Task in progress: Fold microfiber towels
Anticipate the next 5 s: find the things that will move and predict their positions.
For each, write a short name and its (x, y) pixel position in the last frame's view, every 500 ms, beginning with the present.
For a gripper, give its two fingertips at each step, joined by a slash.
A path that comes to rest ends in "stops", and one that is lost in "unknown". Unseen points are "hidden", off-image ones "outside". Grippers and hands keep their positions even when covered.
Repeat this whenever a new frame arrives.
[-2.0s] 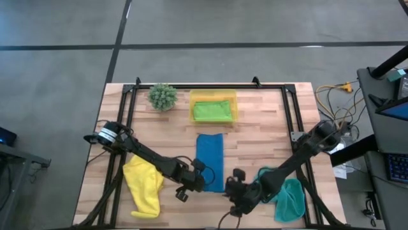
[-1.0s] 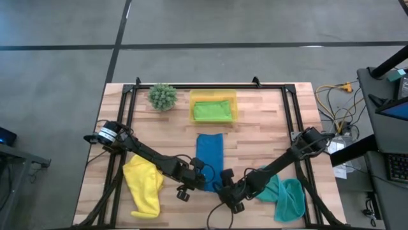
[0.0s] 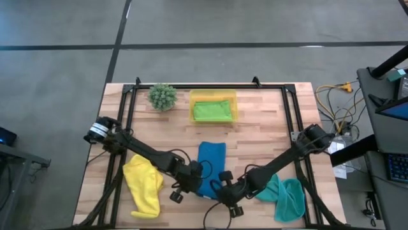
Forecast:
blue microfiber towel: (210, 171) (210, 172) (209, 168) (209, 165) (211, 161) (212, 159) (211, 155) (211, 151) stops
robot's left gripper: (194, 192)/(194, 192) (195, 187)/(195, 187) (195, 175)/(195, 175) (197, 166)/(197, 166) (202, 154)/(202, 154) (203, 147)/(203, 147) (205, 143)/(205, 143) (203, 129)/(203, 133) (203, 139)/(203, 145) (198, 147)/(199, 148) (200, 156)/(200, 157)
robot's right gripper: (221, 200)/(221, 199) (220, 194)/(220, 194) (222, 184)/(222, 184) (222, 176)/(222, 176) (228, 161)/(228, 161) (227, 156)/(227, 156) (227, 152)/(227, 151) (230, 143)/(232, 140) (218, 151)/(220, 147) (222, 144)/(223, 142) (221, 146)/(221, 145)

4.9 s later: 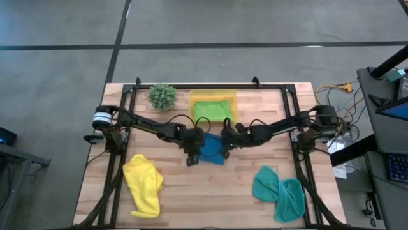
blue microfiber towel: (212, 149) (213, 148) (213, 148) (214, 149) (214, 149) (211, 151) (209, 153) (208, 151) (209, 148) (209, 131) (208, 114)
robot's left gripper: (200, 154)/(200, 154) (202, 154)/(202, 154) (209, 141)/(209, 141) (209, 143)/(209, 143) (208, 143)/(208, 143) (208, 143)/(208, 143) (208, 136)/(208, 136) (207, 136)/(207, 141) (207, 142)/(206, 150) (201, 140)/(201, 141) (200, 115)/(200, 115)
robot's right gripper: (222, 142)/(223, 141) (219, 166)/(220, 162) (221, 166)/(221, 158) (223, 168)/(222, 160) (222, 163)/(221, 158) (221, 168)/(221, 168) (216, 162)/(216, 162) (214, 142)/(214, 142) (217, 139)/(217, 139) (217, 136)/(217, 136) (220, 114)/(220, 114)

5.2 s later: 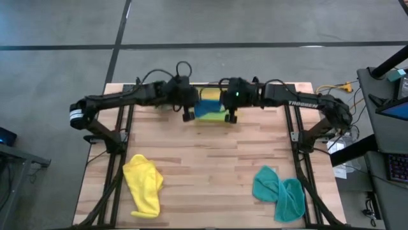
blue microfiber towel: (208, 107) (207, 99) (206, 98) (205, 103) (206, 109) (206, 110) (207, 110) (207, 110) (206, 111) stops
robot's left gripper: (199, 100)/(199, 100) (198, 93)/(198, 93) (195, 86)/(195, 86) (196, 104)/(196, 104) (197, 109)/(197, 111) (195, 108)/(196, 114) (201, 102)/(202, 104) (202, 112)/(202, 112) (200, 115)/(200, 115) (196, 112)/(196, 112) (197, 112)/(197, 112)
robot's right gripper: (220, 102)/(220, 102) (220, 93)/(220, 93) (215, 89)/(215, 89) (215, 103)/(215, 103) (216, 114)/(216, 114) (215, 115)/(215, 111) (213, 106)/(214, 103) (211, 112)/(212, 110) (214, 117)/(215, 116) (215, 113)/(216, 112) (211, 112)/(212, 111)

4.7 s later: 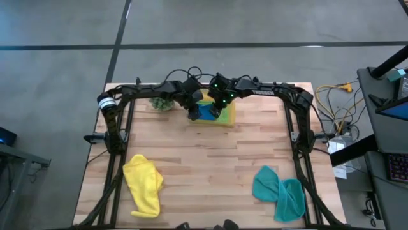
yellow microfiber towel: (144, 185) (144, 185) (144, 185) (144, 185) (144, 185) (144, 187) (146, 192) (146, 192) (146, 192) (148, 191) (167, 180)
robot's left gripper: (199, 110)/(199, 110) (194, 106)/(194, 106) (180, 106)/(180, 106) (157, 155)/(157, 155) (153, 162)/(152, 165) (151, 162)/(149, 169) (160, 169)/(160, 169) (164, 164)/(163, 165) (160, 168)/(157, 174) (159, 169)/(159, 170) (177, 154)/(177, 154)
robot's right gripper: (211, 111)/(211, 110) (213, 110)/(214, 108) (221, 103)/(222, 101) (228, 138)/(229, 136) (229, 149)/(230, 147) (229, 149)/(230, 147) (229, 149)/(230, 147) (227, 149)/(227, 147) (229, 157)/(229, 155) (230, 158)/(230, 156) (226, 157)/(226, 155)

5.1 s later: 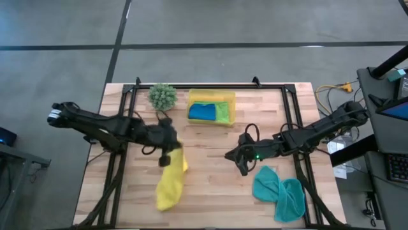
yellow microfiber towel: (171, 177) (206, 145) (210, 138) (209, 140) (208, 140) (206, 140) (205, 139) (204, 139) (204, 139) (205, 141) (207, 137)
robot's left gripper: (183, 147)/(183, 147) (198, 119)/(198, 119) (203, 116)/(203, 116) (203, 116)/(203, 116) (202, 115)/(202, 115) (198, 109)/(198, 109) (198, 107)/(198, 107) (198, 106)/(198, 106) (198, 106)/(198, 106) (194, 108)/(194, 108) (176, 119)/(176, 119)
robot's right gripper: (225, 157)/(225, 155) (218, 133)/(219, 128) (212, 134)/(213, 127) (206, 134)/(207, 127) (208, 149)/(208, 143) (212, 159)/(212, 154) (216, 163)/(215, 158) (217, 167)/(216, 162) (216, 169)/(215, 167) (222, 167)/(222, 167) (245, 140)/(245, 140)

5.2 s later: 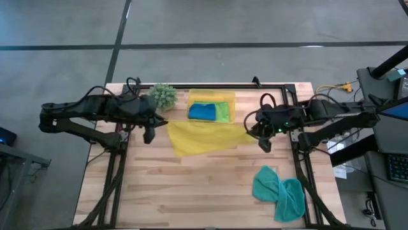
yellow microfiber towel: (207, 136) (205, 144) (212, 174) (214, 186) (214, 192) (213, 182) (213, 172) (213, 165) stops
robot's left gripper: (168, 122)/(168, 122) (166, 137)/(166, 137) (158, 177)/(158, 177) (158, 206)/(158, 206) (168, 170)/(168, 170) (179, 146)/(179, 146) (176, 139)/(176, 139) (174, 132)/(175, 134) (175, 134)/(177, 140) (175, 167)/(172, 173) (179, 181)/(177, 188)
robot's right gripper: (247, 133)/(247, 133) (238, 140)/(238, 140) (252, 170)/(252, 170) (253, 197)/(253, 197) (247, 172)/(247, 172) (242, 150)/(242, 150) (241, 140)/(241, 140) (241, 134)/(241, 133) (241, 132)/(243, 128) (243, 148)/(244, 144) (242, 161)/(243, 157)

